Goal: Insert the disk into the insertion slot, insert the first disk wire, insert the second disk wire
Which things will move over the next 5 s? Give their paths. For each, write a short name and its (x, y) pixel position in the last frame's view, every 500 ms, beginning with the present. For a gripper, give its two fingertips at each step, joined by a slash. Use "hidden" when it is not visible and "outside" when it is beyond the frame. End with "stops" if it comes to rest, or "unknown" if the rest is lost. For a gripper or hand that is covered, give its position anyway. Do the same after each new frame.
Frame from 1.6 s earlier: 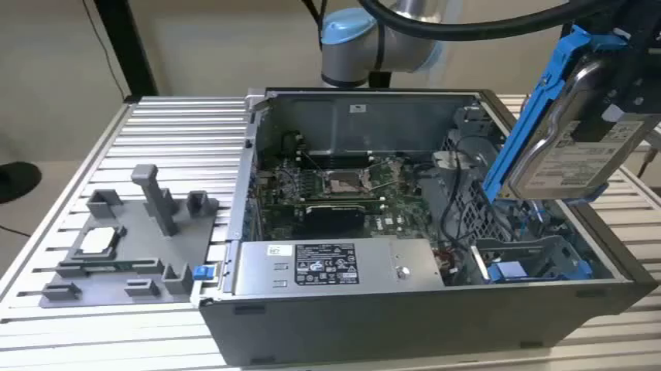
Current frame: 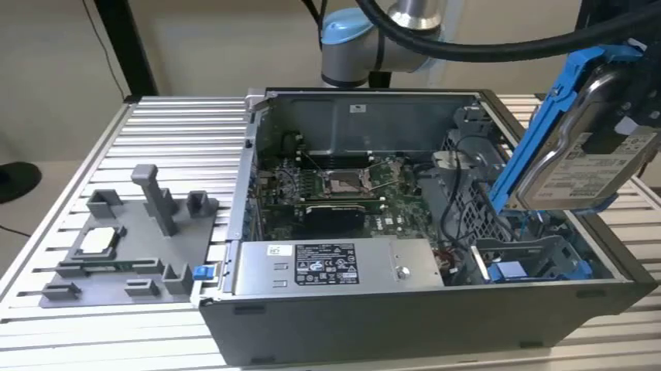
hard disk in blue caddy: (589, 134) (592, 144) (595, 154) (596, 163) (592, 171) (589, 178) (585, 186) (579, 195) (572, 203) (566, 209) (562, 211)
gripper: (585, 139)/(585, 139) (594, 151)/(594, 151) (595, 160)/(595, 160) (589, 169)/(589, 169) (586, 177)/(586, 177) (583, 184)/(583, 184) (577, 190)/(577, 190) (572, 198)/(572, 198) (567, 205)/(567, 205) (561, 209)/(561, 209) (556, 208)/(556, 208)

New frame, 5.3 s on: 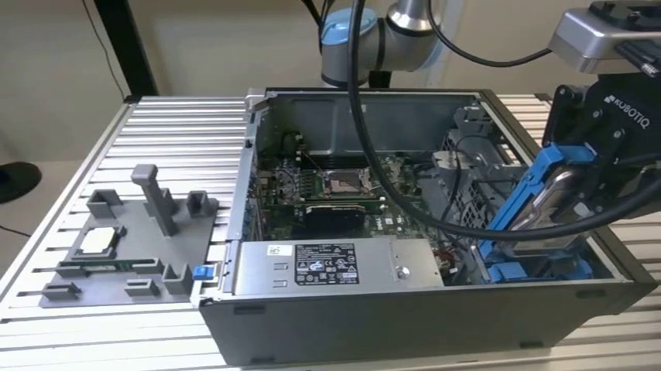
hard disk in blue caddy: (561, 211) (558, 216) (555, 220) (552, 225) (548, 230) (544, 235) (543, 237) (543, 237) (539, 244) (526, 262) (510, 281)
gripper: (553, 207)/(553, 207) (551, 210)/(551, 210) (550, 214)/(550, 214) (546, 219)/(546, 219) (542, 225)/(542, 225) (539, 228)/(539, 228) (539, 229)/(539, 229) (539, 229)/(539, 229) (539, 229)/(539, 229) (526, 191)/(569, 258) (526, 190)/(569, 257)

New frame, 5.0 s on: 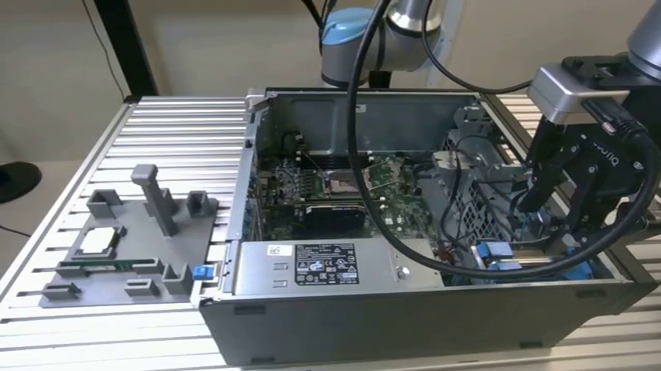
gripper: (526, 190)/(569, 257) (534, 178)/(580, 245) (540, 163)/(589, 230) (536, 156)/(585, 220) (526, 147)/(571, 207) (518, 140)/(561, 195) (514, 137)/(558, 188) (512, 136)/(556, 183) (512, 136)/(556, 183) (510, 134)/(554, 180) (508, 135)/(552, 178)

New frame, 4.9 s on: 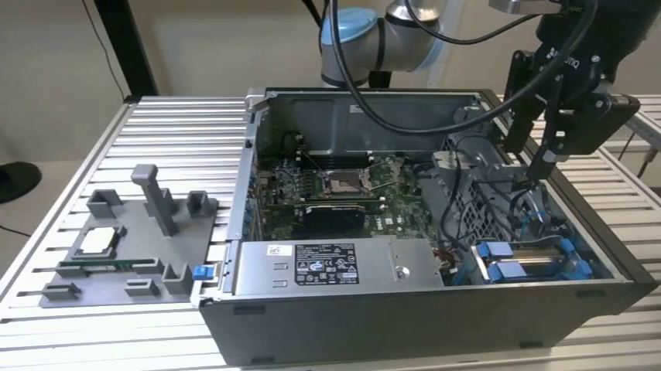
gripper: (508, 133)/(552, 177) (509, 138)/(554, 181) (510, 146)/(555, 191) (508, 149)/(556, 195) (506, 152)/(557, 198) stops

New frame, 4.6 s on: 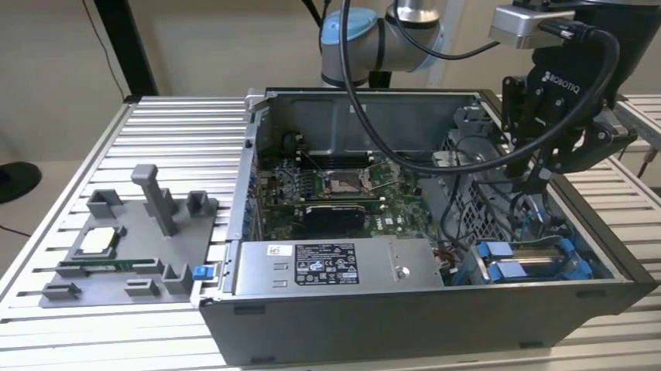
gripper: (503, 152)/(557, 198) (503, 152)/(557, 198) (503, 152)/(557, 198) (503, 152)/(557, 198) (523, 183)/(523, 183) (523, 183)/(523, 183) (523, 183)/(523, 183) (523, 183)/(523, 183) (527, 183)/(527, 183) (533, 184)/(533, 184) (535, 187)/(535, 187)

